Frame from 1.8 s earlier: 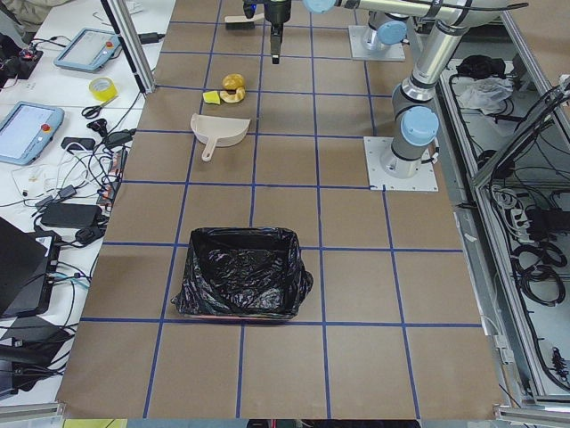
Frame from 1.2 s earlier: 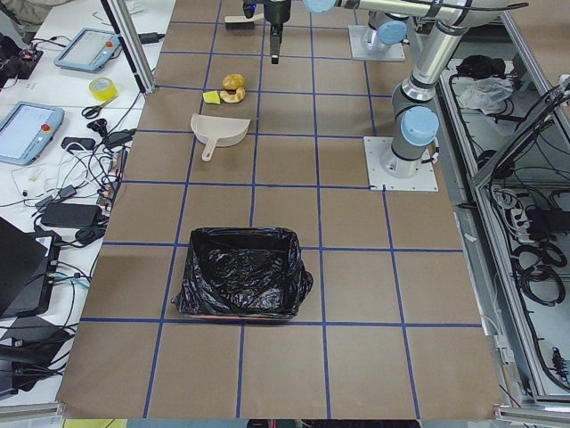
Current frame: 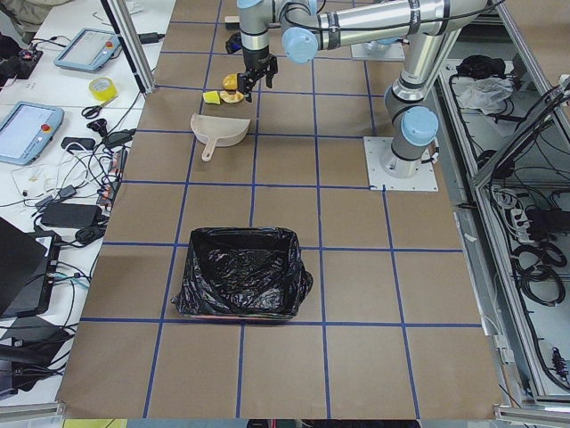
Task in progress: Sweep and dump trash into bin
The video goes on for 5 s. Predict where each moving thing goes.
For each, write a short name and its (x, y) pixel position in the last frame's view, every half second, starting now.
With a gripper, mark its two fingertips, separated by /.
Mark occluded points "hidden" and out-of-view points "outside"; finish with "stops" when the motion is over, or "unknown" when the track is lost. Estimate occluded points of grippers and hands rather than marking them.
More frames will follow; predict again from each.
hand brush with black bristles: (247, 21) (247, 21) (247, 21) (247, 21) (247, 21) (247, 21) (246, 21) (244, 21) (241, 21) (243, 31) (245, 42)
robot's left gripper: (249, 101)/(268, 88) (238, 114)/(261, 105) (219, 122)/(244, 121) (202, 128)/(225, 131) (201, 148)/(224, 150) (198, 151)/(221, 152) (194, 152)/(217, 152) (198, 153)/(219, 152) (202, 155)/(220, 154) (206, 155)/(214, 155) (206, 155)/(215, 154)
robot's right gripper: outside outside outside (268, 2)/outside (269, 15)/(266, 5) (270, 20)/(267, 11) (270, 21)/(269, 16) (268, 19)/(268, 16) (264, 21)/(263, 17) (266, 32)/(265, 28) (269, 39)/(269, 36)

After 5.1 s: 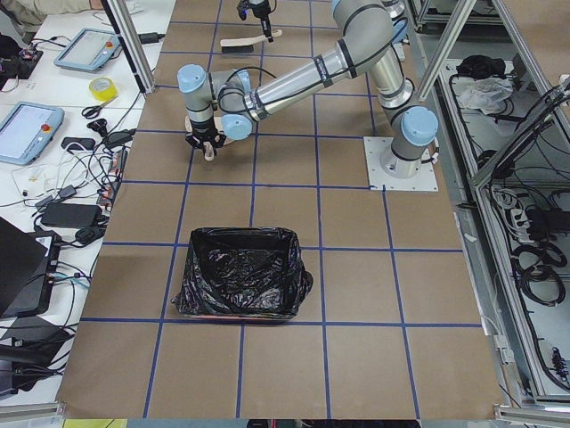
hand brush with black bristles: (245, 44) (246, 53) (248, 63) (249, 72) hidden hidden hidden hidden hidden hidden hidden
robot's right gripper: (270, 41)/(269, 38) (273, 53)/(273, 50) (273, 64)/(274, 60) (272, 73)/(273, 69) (269, 86)/(270, 82) (264, 101)/(266, 97) (264, 116)/(266, 113) (266, 111)/(268, 108) (260, 92)/(262, 88) (251, 82)/(252, 77) (245, 88)/(245, 84)

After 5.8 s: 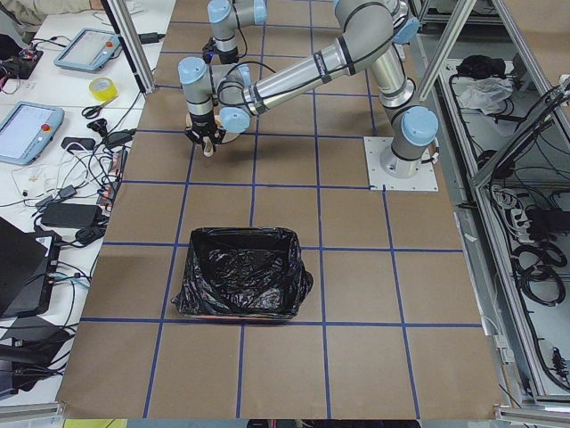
beige dustpan: (216, 128) (216, 128) (216, 128) (215, 128) (215, 128) (215, 128) (213, 129) (211, 130) (216, 151) (222, 175) (228, 200)
hand brush with black bristles: hidden (206, 87) hidden hidden hidden hidden hidden (231, 49) (233, 39) (236, 27) (239, 16)
round golden bread roll: hidden hidden hidden hidden hidden (219, 119) (217, 121) (215, 124) (222, 143) (231, 164) (239, 188)
robot's left gripper: (205, 151)/(214, 151) (205, 151)/(214, 150) (205, 151)/(214, 150) (205, 151)/(214, 151) (205, 151)/(214, 151) (205, 151)/(214, 151) (204, 151)/(213, 151) (202, 157)/(211, 156) (202, 176)/(211, 176) (207, 195)/(218, 194) (223, 239)/(236, 238)
robot's right gripper: (234, 90)/(235, 87) (232, 94)/(233, 90) (240, 104)/(241, 100) (249, 114)/(251, 110) (254, 115)/(255, 111) (260, 110)/(261, 106) (260, 80)/(261, 76) (258, 53)/(259, 49) (261, 24)/(261, 20) (262, 15)/(263, 11) (262, 16)/(262, 13)

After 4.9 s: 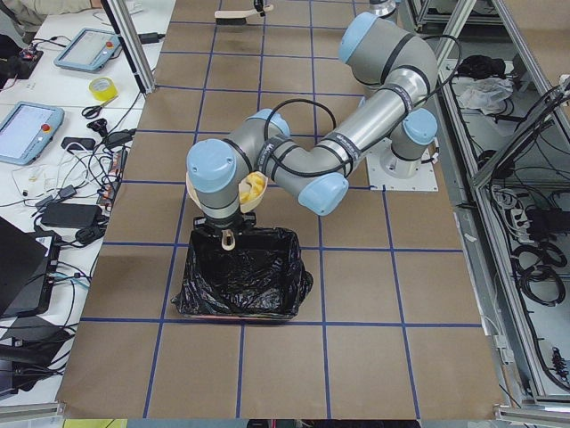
beige dustpan: (227, 196) (236, 234) (241, 263) (241, 281) (232, 289) (227, 289) (226, 287) (225, 286) (230, 282) (237, 276) (235, 271)
yellow sponge piece: hidden hidden hidden (232, 257) (224, 264) (220, 267) (220, 267) (220, 267) (229, 279) (240, 295) (240, 295)
round golden bread roll: (239, 184) (245, 220) (255, 241) (267, 253) (273, 261) stops
curved croissant: (252, 189) (262, 227) (264, 256) (260, 275) (254, 278) (264, 279) (274, 279) stops
robot's left gripper: (221, 234)/(233, 233) (228, 275)/(243, 275) (210, 300)/(225, 303) (199, 307)/(214, 312) (184, 306)/(198, 312) (181, 297)/(195, 302) (180, 290)/(193, 296) (180, 282)/(194, 287) (195, 273)/(209, 278) (201, 266)/(215, 270) (194, 262)/(207, 267)
robot's right gripper: (262, 17)/(262, 13) (264, 13)/(264, 10) (266, 17)/(266, 14) (266, 19)/(266, 15) (264, 17)/(265, 9) outside outside outside outside outside outside

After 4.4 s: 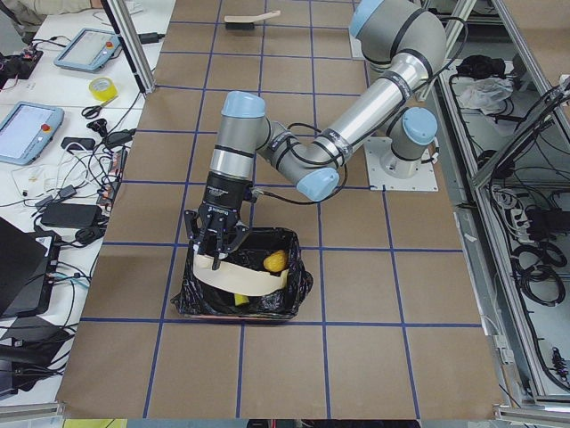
beige dustpan: (237, 277) (235, 272) (230, 250) (216, 198) (203, 148) (199, 123) (203, 119) (209, 123) (216, 128) (216, 131) (217, 133)
robot's left gripper: (200, 266)/(214, 271) (198, 263)/(211, 269) (182, 248)/(196, 254) (178, 201)/(191, 205) (185, 164)/(198, 165) (194, 138)/(204, 137) (194, 142)/(203, 142) (197, 141)/(206, 141) (204, 150)/(213, 150) (205, 152)/(214, 152) (204, 155)/(213, 155)
robot's right gripper: outside outside (283, 0)/outside outside outside outside outside stops

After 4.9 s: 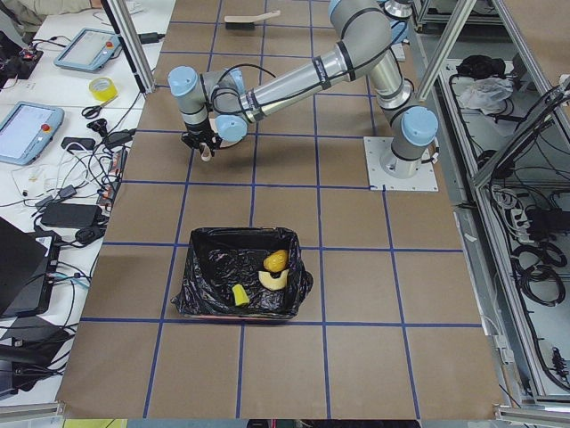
robot's left gripper: (204, 154)/(213, 154) (203, 154)/(214, 154) (202, 148)/(217, 147) (212, 121)/(229, 117) (232, 88)/(249, 79) (251, 68)/(264, 53) (265, 62)/(274, 45) (271, 65)/(278, 49) stops

